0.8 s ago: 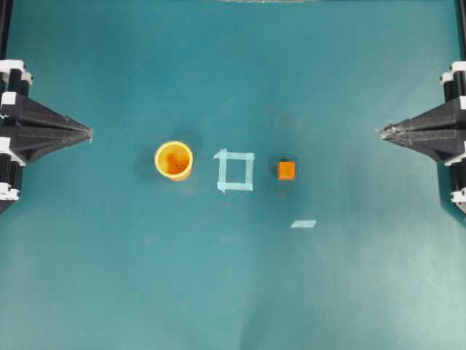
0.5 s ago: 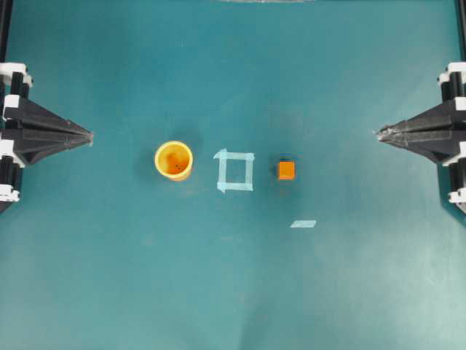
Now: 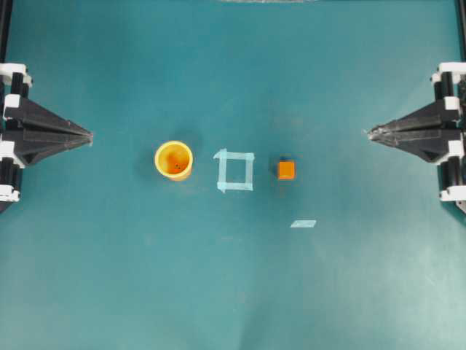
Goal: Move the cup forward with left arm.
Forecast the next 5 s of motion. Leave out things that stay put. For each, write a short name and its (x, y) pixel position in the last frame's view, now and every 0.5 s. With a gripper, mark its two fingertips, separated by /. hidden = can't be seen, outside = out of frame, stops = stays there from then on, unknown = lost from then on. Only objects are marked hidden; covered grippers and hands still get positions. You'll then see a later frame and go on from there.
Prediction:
orange plastic cup: (174, 160) (174, 160) (174, 160) (174, 160) (176, 160) (179, 160) (184, 158) (187, 160) (188, 161) (183, 187) (173, 233)
robot's left gripper: (97, 126)/(96, 139) (120, 113)/(119, 152) (153, 129)/(152, 177) (160, 139)/(160, 184) (183, 143)/(183, 186) (191, 134)/(192, 178) (201, 134)/(202, 177) (210, 140)/(211, 182) (210, 141)/(211, 180) (208, 155)/(205, 196) (203, 213)/(191, 254)
robot's right gripper: (396, 136)/(395, 117) (374, 129)/(374, 110) stops

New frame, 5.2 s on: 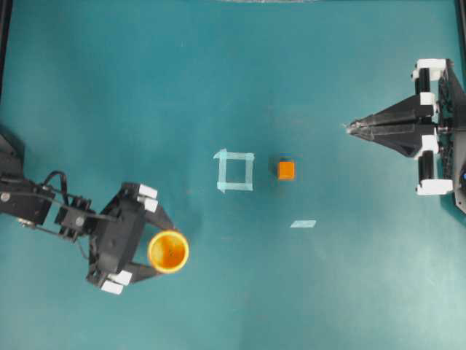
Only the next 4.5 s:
orange plastic cup: (168, 252) (154, 298) (145, 324) (143, 330) stops
robot's left gripper: (197, 240)/(181, 281) (187, 292)/(163, 332) (177, 318)/outside (177, 322)/outside stops

